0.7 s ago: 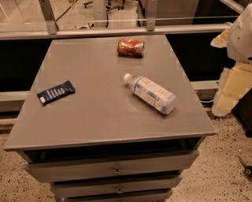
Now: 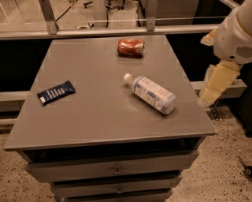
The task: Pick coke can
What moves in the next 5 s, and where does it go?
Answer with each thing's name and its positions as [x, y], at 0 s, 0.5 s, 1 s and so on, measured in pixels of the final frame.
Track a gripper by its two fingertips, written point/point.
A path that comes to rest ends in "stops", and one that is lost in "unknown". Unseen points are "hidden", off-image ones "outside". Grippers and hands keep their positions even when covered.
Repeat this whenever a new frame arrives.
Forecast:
robot gripper with yellow fingers: [204, 103]/[203, 41] [187, 85]/[191, 30] [170, 67]/[179, 18] [160, 55]/[171, 11] [154, 54]/[169, 11] [135, 54]/[152, 20] [124, 56]/[143, 28] [121, 57]/[137, 34] [123, 54]/[133, 41] [124, 53]/[131, 42] [123, 50]/[130, 39]

